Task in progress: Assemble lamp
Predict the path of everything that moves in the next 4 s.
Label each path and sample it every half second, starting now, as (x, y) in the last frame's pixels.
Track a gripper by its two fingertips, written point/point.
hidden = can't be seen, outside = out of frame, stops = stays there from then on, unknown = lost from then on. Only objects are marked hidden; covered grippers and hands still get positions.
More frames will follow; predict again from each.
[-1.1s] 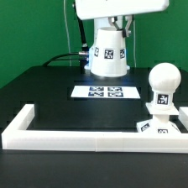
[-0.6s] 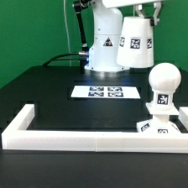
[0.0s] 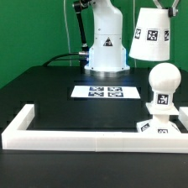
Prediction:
white lamp shade: (151, 35) (157, 37) (162, 39) (164, 48) (163, 58) (163, 70) (163, 83) (165, 90) (165, 90)
gripper: (167, 17)/(169, 17) (173, 15)/(175, 15) (180, 19)/(183, 19) (183, 28)/(185, 28) (182, 37)/(184, 37) (182, 54)/(184, 54) (182, 62)/(185, 62) (173, 62)/outside (165, 51)/outside

